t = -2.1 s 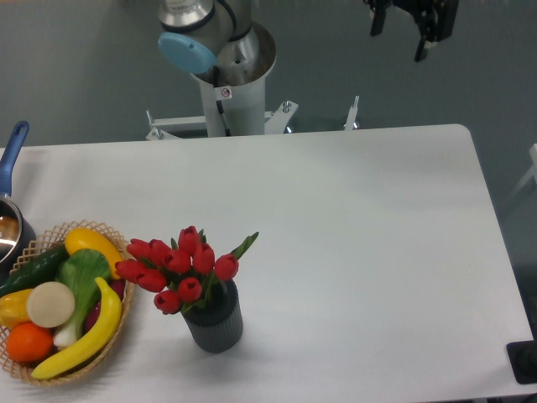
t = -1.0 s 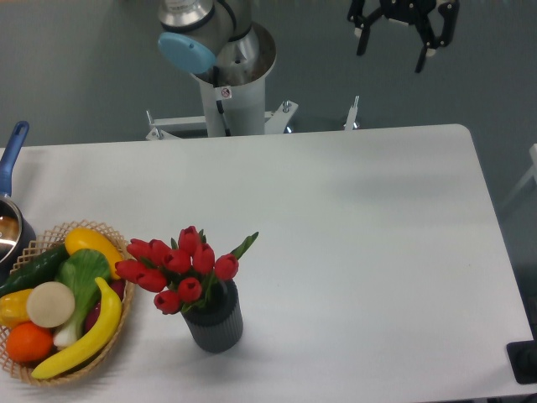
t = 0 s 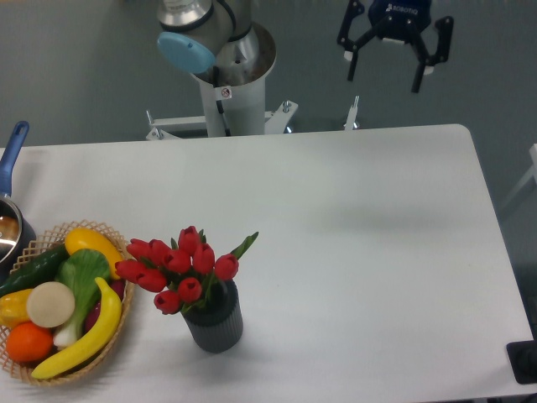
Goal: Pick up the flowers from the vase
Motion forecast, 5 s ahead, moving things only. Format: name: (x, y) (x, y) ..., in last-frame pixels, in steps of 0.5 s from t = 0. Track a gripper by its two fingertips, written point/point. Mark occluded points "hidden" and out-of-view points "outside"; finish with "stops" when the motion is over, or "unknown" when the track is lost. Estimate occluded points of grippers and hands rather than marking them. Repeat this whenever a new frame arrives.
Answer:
gripper: (412, 92)/(353, 81) (376, 121)/(317, 104) (349, 160)/(290, 144) (310, 201)/(255, 177) (295, 211)/(247, 185) (279, 248)/(236, 216) (265, 277)/(224, 241) (253, 284)/(214, 247) (227, 292)/(195, 252) (215, 298)/(184, 256) (209, 305)/(178, 261)

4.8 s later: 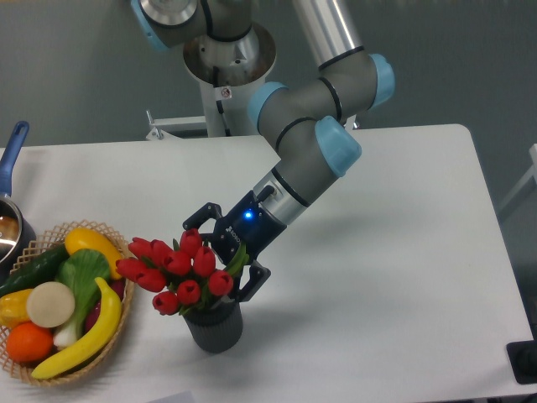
red tulip bouquet: (181, 276) (180, 279) (178, 285) (177, 281) (174, 273) (174, 256) (171, 239) (162, 211) (153, 183) (215, 157) (311, 131)
gripper: (209, 304)/(178, 260) (206, 307)/(179, 268) (201, 305)/(182, 279) (200, 302)/(184, 279) (195, 294)/(178, 271) (199, 278)/(180, 255) (197, 266)/(175, 242) (183, 243)/(158, 219) (174, 214)/(144, 187) (231, 182)/(197, 159) (357, 145)/(320, 130)

